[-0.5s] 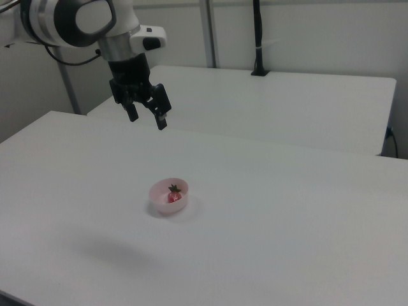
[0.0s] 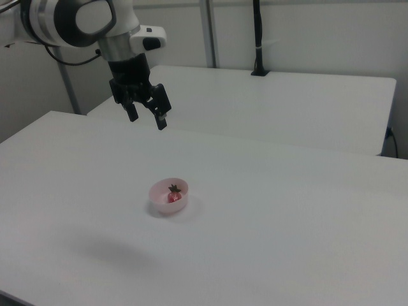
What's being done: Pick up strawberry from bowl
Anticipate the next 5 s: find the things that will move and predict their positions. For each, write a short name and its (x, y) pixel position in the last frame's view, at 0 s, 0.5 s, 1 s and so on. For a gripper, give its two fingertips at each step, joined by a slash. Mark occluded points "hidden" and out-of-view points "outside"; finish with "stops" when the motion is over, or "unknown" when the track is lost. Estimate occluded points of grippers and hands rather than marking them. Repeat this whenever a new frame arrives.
red strawberry: (174, 196) (174, 196) (174, 196) (174, 196) (174, 197) (170, 197) (168, 194) (168, 190) (168, 185) (168, 185) (182, 200)
black robot gripper: (134, 120)/(163, 128) (143, 139)/(169, 147) (151, 158)/(176, 166) (159, 177)/(183, 184) (160, 185)/(180, 192) (161, 192)/(177, 197) (163, 193)/(177, 196) (165, 186)/(177, 191) (166, 180)/(177, 186) (166, 180)/(177, 186) (178, 195)/(193, 201)

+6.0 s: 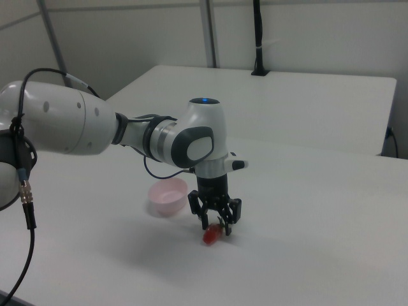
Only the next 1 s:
black robot gripper: (205, 228)/(228, 235) (198, 191)/(228, 199) (144, 145)/(170, 154)

